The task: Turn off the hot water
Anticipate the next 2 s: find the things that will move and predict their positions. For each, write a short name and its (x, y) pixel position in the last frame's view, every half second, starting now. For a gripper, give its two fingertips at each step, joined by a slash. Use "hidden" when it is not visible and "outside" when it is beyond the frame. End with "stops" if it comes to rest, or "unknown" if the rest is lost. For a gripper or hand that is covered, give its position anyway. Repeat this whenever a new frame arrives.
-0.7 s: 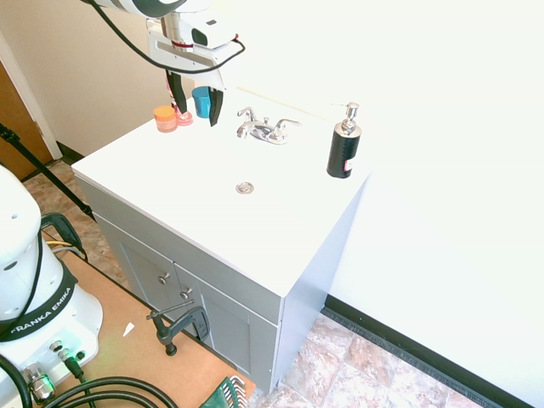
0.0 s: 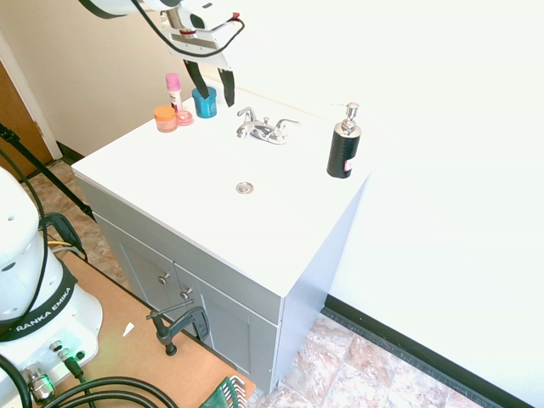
robot gripper with black fingers: (206, 98)/(230, 106) (240, 111)/(261, 115) (245, 108)/(265, 113) (239, 107)/(259, 113) (231, 106)/(251, 113)

